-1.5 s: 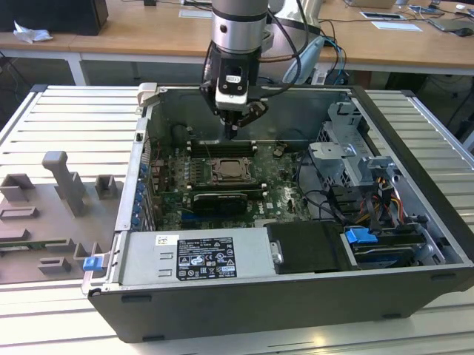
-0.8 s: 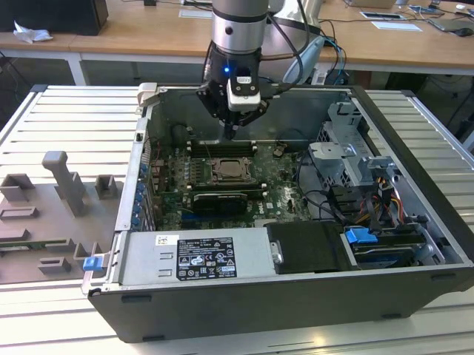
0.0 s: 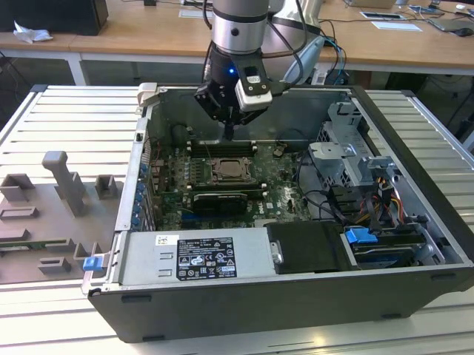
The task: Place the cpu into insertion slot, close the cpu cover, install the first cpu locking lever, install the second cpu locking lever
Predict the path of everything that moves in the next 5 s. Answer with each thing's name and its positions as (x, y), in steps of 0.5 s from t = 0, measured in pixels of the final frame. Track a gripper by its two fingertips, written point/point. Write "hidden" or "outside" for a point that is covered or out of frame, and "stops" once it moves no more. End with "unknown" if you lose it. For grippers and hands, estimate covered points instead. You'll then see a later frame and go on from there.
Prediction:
gripper: (230, 149)/(229, 149) (229, 149)/(229, 149) (231, 150)/(230, 150) (230, 150)/(230, 150) (230, 151)/(230, 151) (230, 151)/(230, 151) (220, 152)/(220, 152) (209, 154)/(208, 154) (201, 155)/(201, 155) (198, 155)/(198, 155) (197, 152)/(197, 152)

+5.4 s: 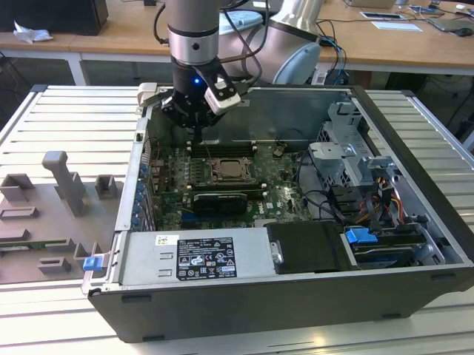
first metal CPU locking lever: (208, 151) (209, 150) (210, 150) (210, 150) (211, 150) (212, 149) (219, 150) (225, 151) stops
gripper: (198, 152)/(198, 152) (201, 152)/(201, 152) (203, 152)/(203, 152) (203, 152)/(203, 152) (205, 152)/(205, 152) (207, 152)/(206, 152) (214, 153)/(213, 153) (220, 153)/(220, 153) (223, 154)/(223, 154) (224, 154)/(224, 155) (228, 156)/(228, 156)

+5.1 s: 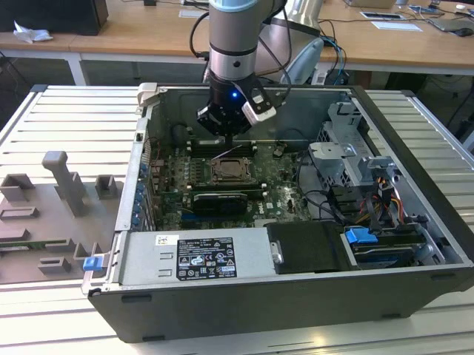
gripper: (229, 156)/(229, 156) (230, 157)/(230, 157) (231, 157)/(231, 157) (232, 157)/(232, 157) (233, 158)/(233, 158) (235, 159)/(235, 159) (236, 160)/(235, 160) (236, 162)/(236, 162) (236, 164)/(236, 164) stops

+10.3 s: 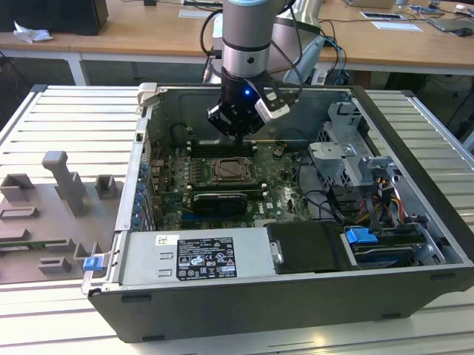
gripper: (239, 158)/(239, 158) (239, 158)/(239, 158) (239, 160)/(239, 160) (240, 157)/(240, 157) (241, 162)/(241, 162) (240, 168)/(240, 168) (241, 174)/(241, 174) (241, 178)/(241, 178) (240, 182)/(240, 182) (232, 183)/(232, 183) (227, 184)/(227, 184)

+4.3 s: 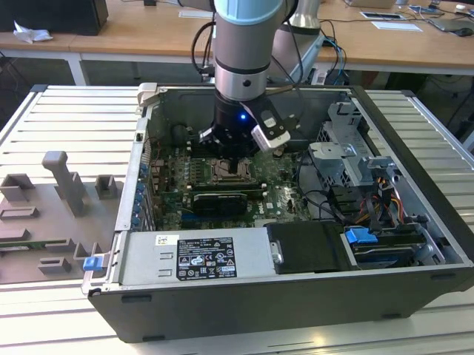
gripper: (235, 182)/(235, 182) (228, 183)/(228, 183) (227, 186)/(226, 186) (221, 189)/(221, 189) (220, 192)/(220, 192) (217, 192)/(216, 192) (217, 194)/(216, 194) (215, 194)/(215, 194) (214, 194)/(214, 194) stops

